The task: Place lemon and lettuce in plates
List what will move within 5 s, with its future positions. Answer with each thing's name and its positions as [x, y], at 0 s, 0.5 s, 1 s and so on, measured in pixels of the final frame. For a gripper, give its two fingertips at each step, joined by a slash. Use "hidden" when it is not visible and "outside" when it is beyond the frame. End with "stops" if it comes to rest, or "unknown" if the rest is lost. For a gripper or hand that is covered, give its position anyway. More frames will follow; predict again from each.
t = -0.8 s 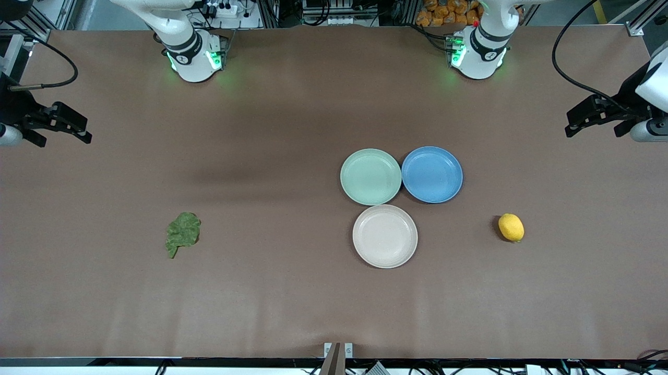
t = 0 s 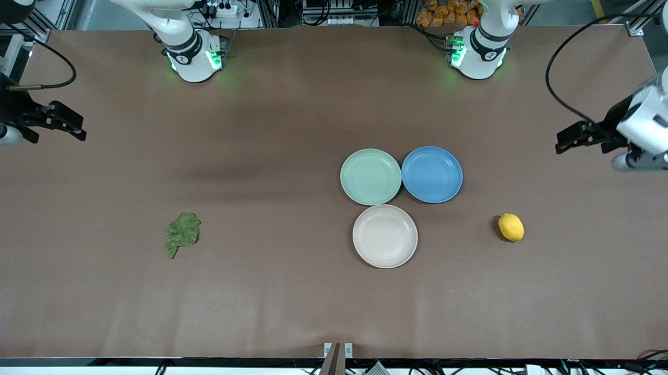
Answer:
yellow lemon: [511, 227] [511, 227] [511, 227] [511, 227] [511, 227] [510, 227] [509, 227] [506, 230] [497, 240] [458, 243] [409, 242]
green lettuce leaf: [183, 232] [183, 232] [183, 232] [183, 232] [183, 232] [183, 232] [184, 231] [195, 221] [252, 202] [312, 184] [362, 179]
robot's left gripper: [558, 151]/[600, 150] [545, 190]/[583, 188] [536, 202]/[573, 201] [518, 227]/[550, 222] [511, 242]/[538, 234] [503, 238]/[528, 230] [500, 236]/[523, 227] [500, 240]/[516, 232] [490, 248]/[507, 239] [450, 253]/[466, 243] [401, 250]/[417, 241]
robot's right gripper: [40, 139]/[83, 137] [51, 145]/[93, 143] [105, 187]/[138, 184] [141, 216]/[167, 215] [164, 232]/[187, 231] [171, 238]/[188, 236] [179, 240]/[180, 240] [179, 227]/[180, 227] [247, 208]/[248, 208] [305, 189]/[305, 189] [352, 183]/[353, 184]

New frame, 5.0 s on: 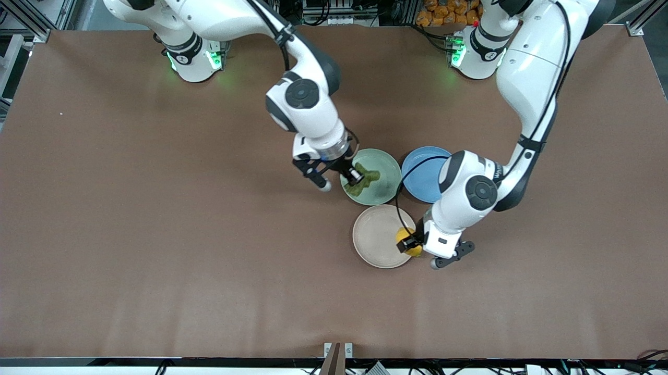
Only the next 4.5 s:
yellow lemon: [409, 242] [390, 241] [389, 244] stops
green lettuce leaf: [362, 179] [375, 164] stops
robot's left gripper: [401, 250]/[417, 241] [380, 247]/[397, 240] [379, 250]/[402, 239] [422, 265]/[445, 251] [475, 259]/[498, 240] [517, 225]/[537, 203] [514, 195]/[537, 177] [530, 194]/[563, 185] [548, 148]/[591, 145] [554, 129]/[600, 127]
robot's right gripper: [352, 183]/[353, 184] [370, 161]/[371, 162] [354, 169]/[370, 181] [299, 186]/[325, 203] [167, 159]/[201, 173] [89, 158]/[129, 165] [44, 162]/[85, 166] [17, 155]/[61, 157] [39, 141]/[84, 141] [52, 139]/[97, 136]

